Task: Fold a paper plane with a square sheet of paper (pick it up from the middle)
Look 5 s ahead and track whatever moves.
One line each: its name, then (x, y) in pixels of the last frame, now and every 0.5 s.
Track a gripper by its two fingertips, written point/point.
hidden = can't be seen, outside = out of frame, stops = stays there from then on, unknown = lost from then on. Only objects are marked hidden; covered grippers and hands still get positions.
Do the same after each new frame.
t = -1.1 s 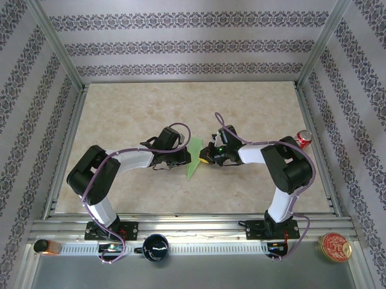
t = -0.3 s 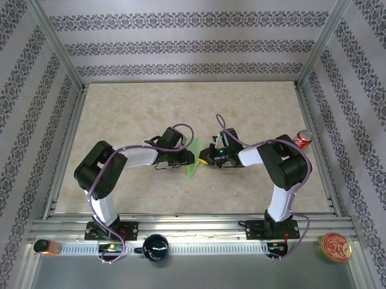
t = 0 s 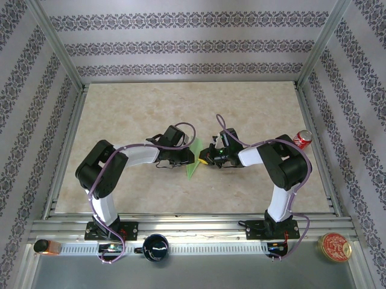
green paper plane: (193, 155) (193, 155) (194, 155) (183, 151) (180, 150) (182, 150) (184, 148) (183, 146) stops
robot's left gripper: (191, 162)/(193, 161) (191, 163)/(194, 163) (192, 164)/(192, 164) (181, 156)/(181, 156) (178, 158)/(179, 158) (178, 158)/(181, 158) (178, 155)/(184, 155) (179, 152)/(185, 151) (177, 143)/(185, 142) (121, 141)/(142, 135) (103, 147)/(125, 144)
robot's right gripper: (198, 158)/(198, 158) (198, 158)/(198, 158) (197, 157)/(199, 159) (208, 149)/(212, 153) (209, 153)/(214, 157) (209, 153)/(214, 157) (210, 152)/(215, 156) (216, 149)/(222, 153) (228, 142)/(237, 145) (255, 131)/(276, 135) (249, 133)/(270, 132)

